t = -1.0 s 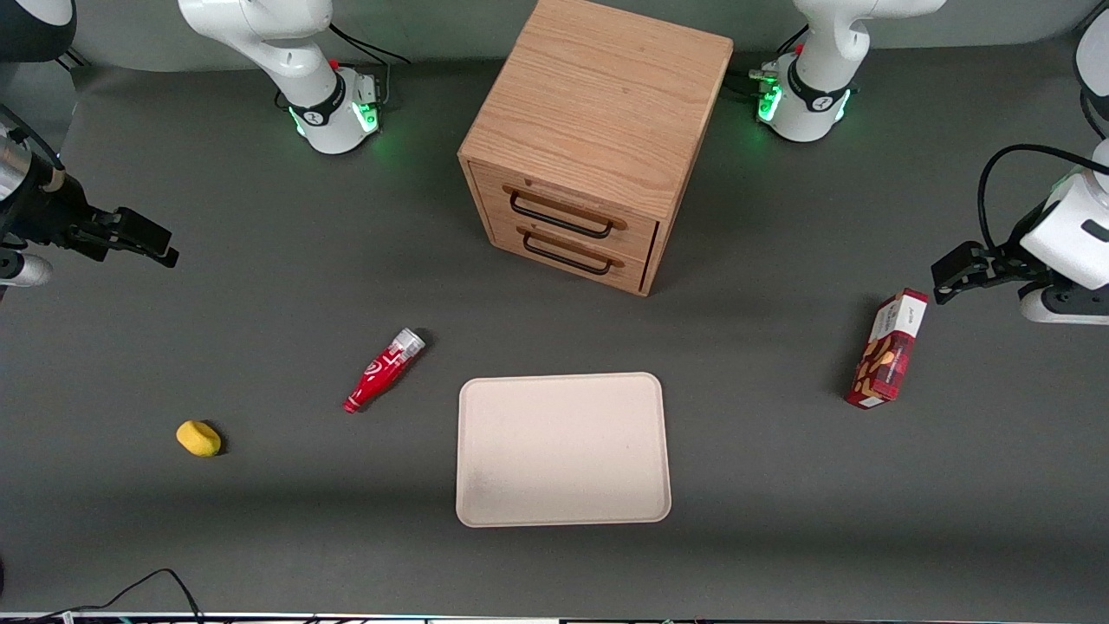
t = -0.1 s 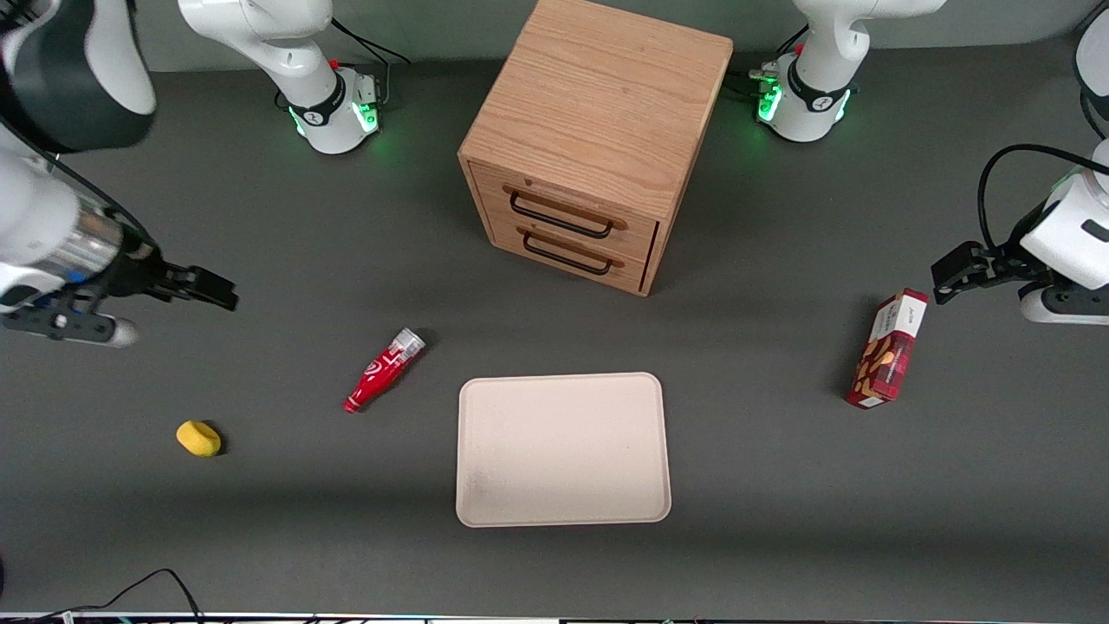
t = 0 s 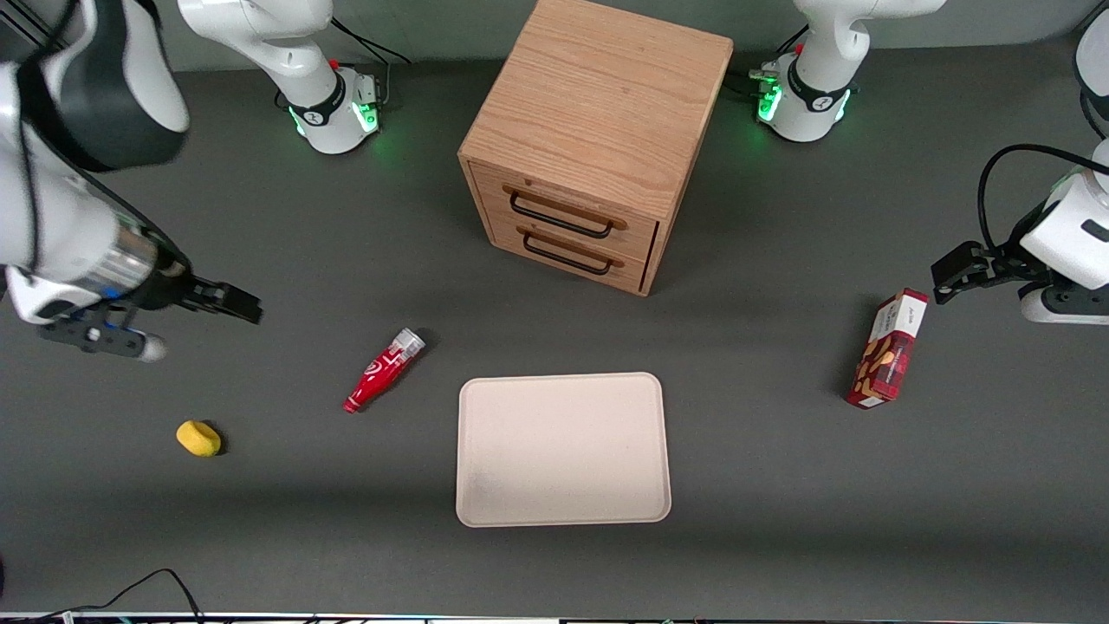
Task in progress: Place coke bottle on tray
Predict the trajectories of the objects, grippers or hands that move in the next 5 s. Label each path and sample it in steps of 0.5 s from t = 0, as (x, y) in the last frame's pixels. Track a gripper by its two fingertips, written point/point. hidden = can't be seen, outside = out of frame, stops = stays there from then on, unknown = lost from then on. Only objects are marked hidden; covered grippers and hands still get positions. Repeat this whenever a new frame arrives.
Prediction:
red coke bottle: (385, 369) (385, 369) (385, 369) (385, 369) (385, 369) (382, 371) (371, 383) (383, 407) (451, 433) (471, 435) (478, 440)
gripper: (196, 304)/(253, 314) (304, 343)/(346, 367) (362, 344)/(394, 372) (375, 347)/(406, 374) (375, 357)/(398, 378) (378, 364)/(395, 380) (355, 373)/(375, 390) (372, 398)/(401, 408) (437, 427)/(467, 424) (457, 433)/(484, 428) (467, 437)/(493, 434)

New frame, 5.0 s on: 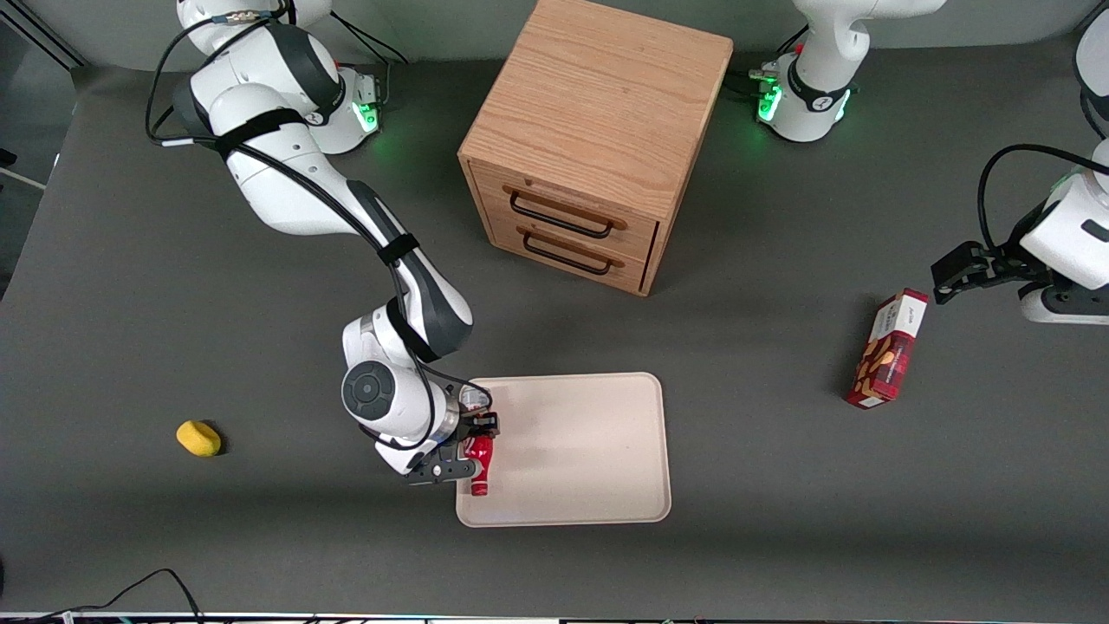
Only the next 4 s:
gripper: (466, 437)/(493, 434) (469, 441)/(494, 438) (458, 443)/(502, 437) (458, 445)/(503, 439) (459, 447)/(503, 441) (455, 453)/(501, 447) (347, 436)/(399, 436) (213, 343)/(270, 346) (151, 290)/(216, 292)

